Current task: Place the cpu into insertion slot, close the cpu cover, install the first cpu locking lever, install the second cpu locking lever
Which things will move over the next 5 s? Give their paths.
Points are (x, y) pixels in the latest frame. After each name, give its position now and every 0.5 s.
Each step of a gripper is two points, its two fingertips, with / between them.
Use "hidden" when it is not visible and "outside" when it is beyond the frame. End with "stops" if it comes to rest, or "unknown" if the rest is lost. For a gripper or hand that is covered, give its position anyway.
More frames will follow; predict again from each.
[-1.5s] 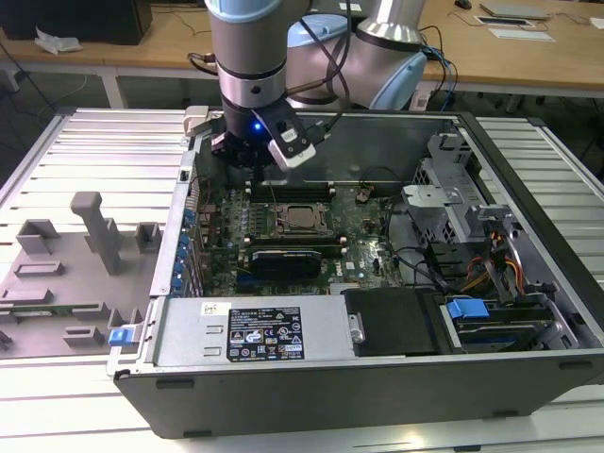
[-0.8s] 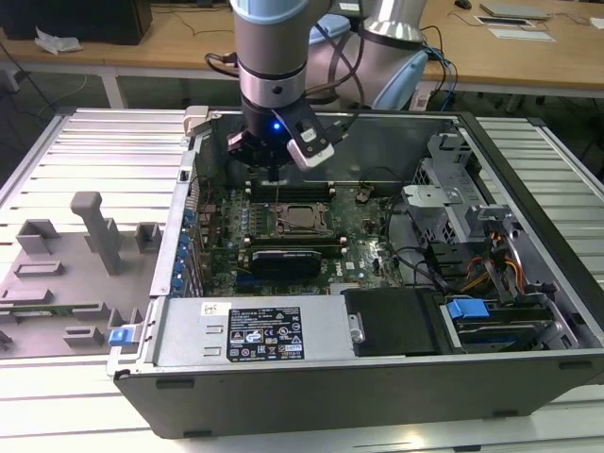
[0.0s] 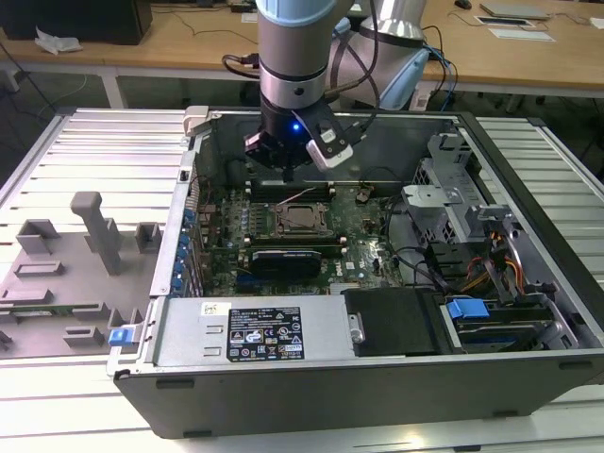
gripper: (288, 178)/(288, 178) (294, 179)/(293, 179) (296, 182)/(296, 182) (296, 186)/(296, 186) (298, 186)/(298, 186) (301, 189)/(301, 189) (302, 189)/(301, 189) stops

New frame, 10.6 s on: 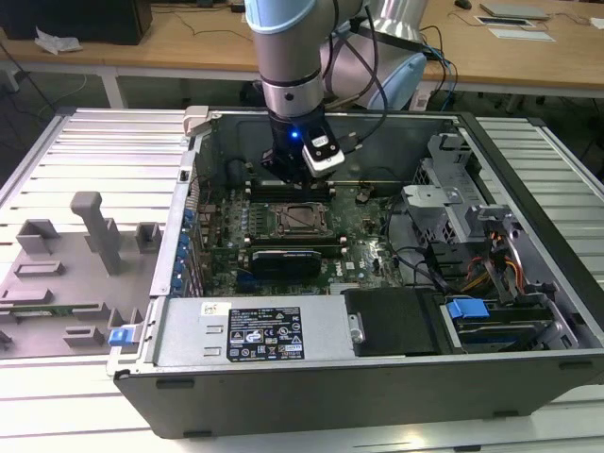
gripper: (309, 198)/(308, 198) (309, 202)/(308, 202) (305, 202)/(305, 202) (301, 203)/(301, 203) (302, 205)/(301, 205) (302, 211)/(302, 211) (303, 213)/(302, 213) (303, 206)/(303, 206) stops

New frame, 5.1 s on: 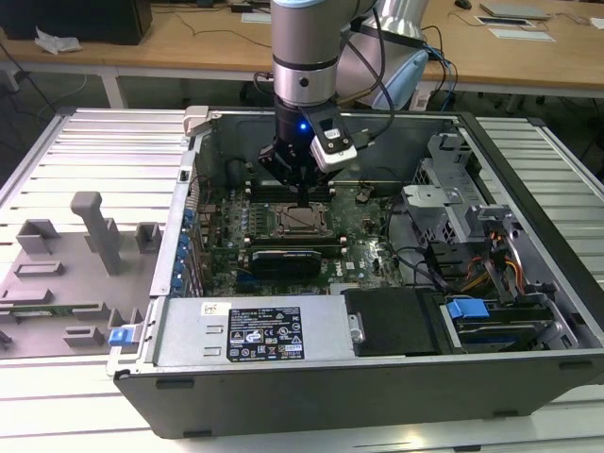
gripper: (304, 203)/(303, 203) (304, 202)/(303, 202) (304, 203)/(303, 203) (304, 206)/(304, 206) (305, 215)/(305, 215) (305, 222)/(305, 222) (295, 224)/(295, 224) (295, 222)/(294, 222) (294, 221)/(293, 221) (293, 223)/(293, 223) (290, 226)/(290, 225)

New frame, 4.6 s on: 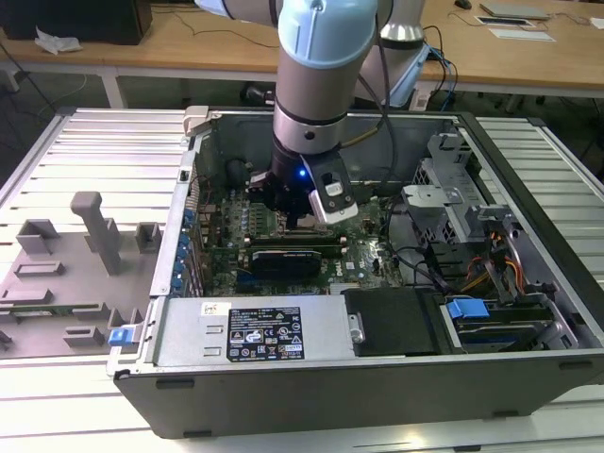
gripper: (293, 224)/(292, 224) (290, 226)/(289, 225) (288, 226)/(287, 226) (287, 228)/(286, 228) (284, 228)/(284, 228) (281, 229)/(281, 229) (279, 232)/(279, 232) (278, 233)/(278, 233) stops

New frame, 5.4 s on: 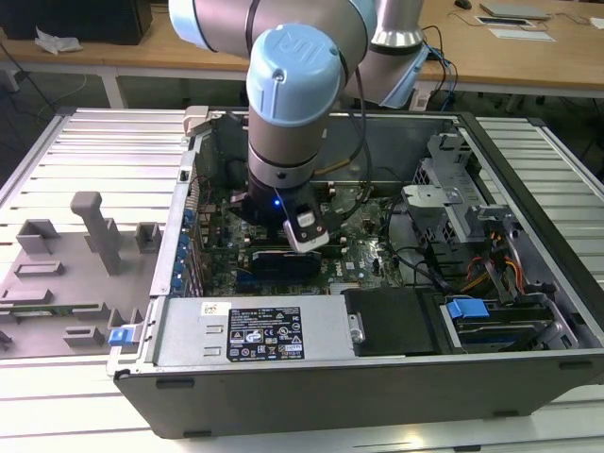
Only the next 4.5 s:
gripper: (273, 234)/(273, 234) (273, 236)/(273, 236) (273, 232)/(273, 232) (273, 231)/(273, 231) (272, 230)/(272, 230) (271, 232)/(271, 232) (270, 234)/(270, 234) (270, 234)/(270, 234) (270, 227)/(270, 227) (270, 222)/(270, 222)

